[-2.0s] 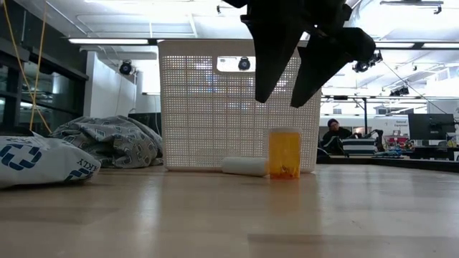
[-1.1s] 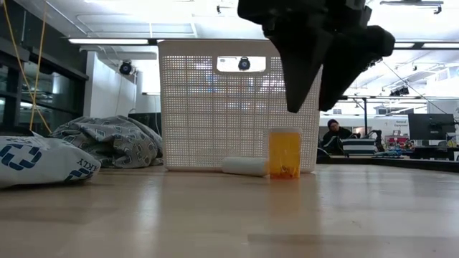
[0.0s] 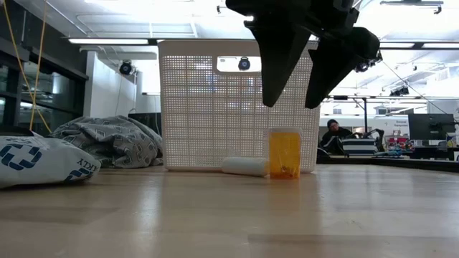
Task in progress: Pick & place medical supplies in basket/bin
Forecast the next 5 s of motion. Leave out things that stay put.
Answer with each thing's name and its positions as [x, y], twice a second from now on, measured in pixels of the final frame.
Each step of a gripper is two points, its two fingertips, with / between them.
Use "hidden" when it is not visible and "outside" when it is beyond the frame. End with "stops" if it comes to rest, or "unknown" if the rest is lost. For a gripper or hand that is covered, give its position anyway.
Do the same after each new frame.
orange pill bottle: [285, 153] [285, 153] [285, 153] [285, 153] [285, 153] [285, 153] [285, 153] [284, 153] [282, 153] [278, 153] [281, 143]
robot's right gripper: [269, 106]/[306, 111] [260, 102]/[296, 108] [278, 110]/[311, 111] [271, 113]/[305, 112] [276, 138]/[310, 133] [285, 168]/[320, 159] [264, 160]/[301, 154] [263, 160]/[299, 155] [268, 159]/[295, 156] [274, 159]/[291, 156] [279, 157]/[296, 155]

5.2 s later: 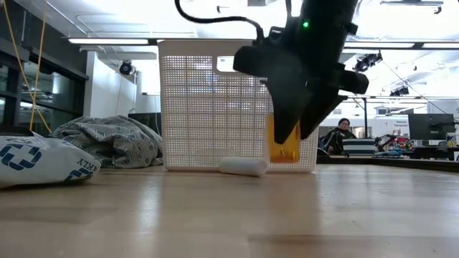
orange pill bottle: [283, 136] [265, 63] hidden hidden hidden [232, 21] [228, 57] [227, 83] [227, 104] hidden hidden
robot's right gripper: [280, 142]/[296, 141] [275, 84]/[291, 92] outside outside outside [232, 9]/[238, 17] [219, 61]/[226, 66] [219, 95]/[226, 98] [219, 106]/[225, 107] [220, 124]/[225, 125] [217, 122]/[223, 124]

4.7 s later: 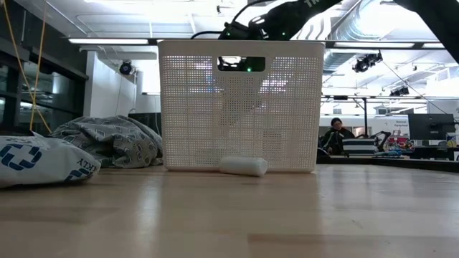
robot's right gripper: [220, 124]/[225, 125] [215, 121]/[222, 123] [213, 116]/[222, 118] [207, 40]/[215, 47] outside outside [256, 16]/[266, 56] [256, 25]/[268, 63] [261, 69]/[272, 93] [258, 118]/[276, 128] [243, 137]/[267, 143]

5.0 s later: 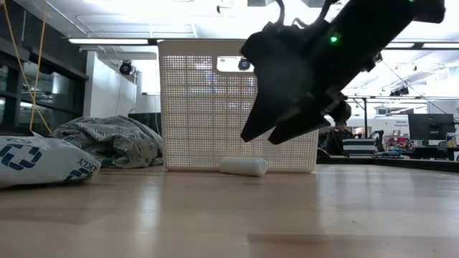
white gauze roll: [243, 166] [243, 166] [229, 166] [218, 167] [220, 167] [215, 167] [212, 166] [207, 152] [202, 133] [196, 115] hidden
robot's right gripper: [243, 137]/[267, 143] [236, 144]/[261, 151] [227, 173]/[255, 179] [224, 171]/[251, 178] [211, 162]/[238, 172] [208, 162]/[228, 170] [209, 163]/[226, 169] [211, 176]/[220, 180] [211, 174]/[218, 178] [206, 113]/[213, 121] outside

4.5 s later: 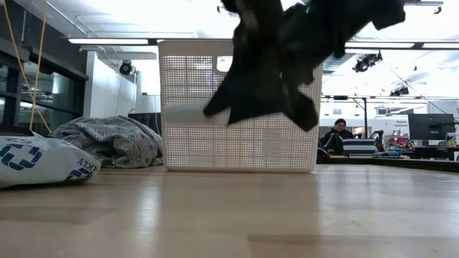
white gauze roll: [196, 115] hidden hidden hidden hidden hidden hidden hidden [244, 37] [244, 60] hidden
robot's right gripper: [206, 113]/[213, 121] outside outside outside outside outside outside [258, 4]/[259, 7] [251, 36]/[252, 40] [245, 61]/[246, 64] [245, 83]/[246, 85]

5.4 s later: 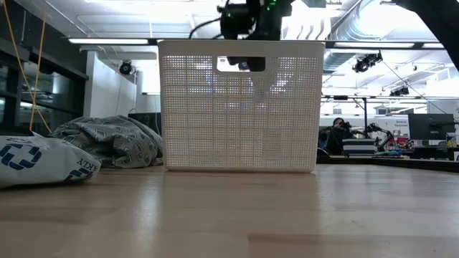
robot's right gripper: [255, 102]/[256, 104] [269, 128]/[270, 129] [264, 129]/[265, 130] [262, 128]/[262, 130] [262, 129]/[263, 131] [258, 124]/[261, 126] [227, 64]/[231, 70] [218, 5]/[222, 16] outside outside outside

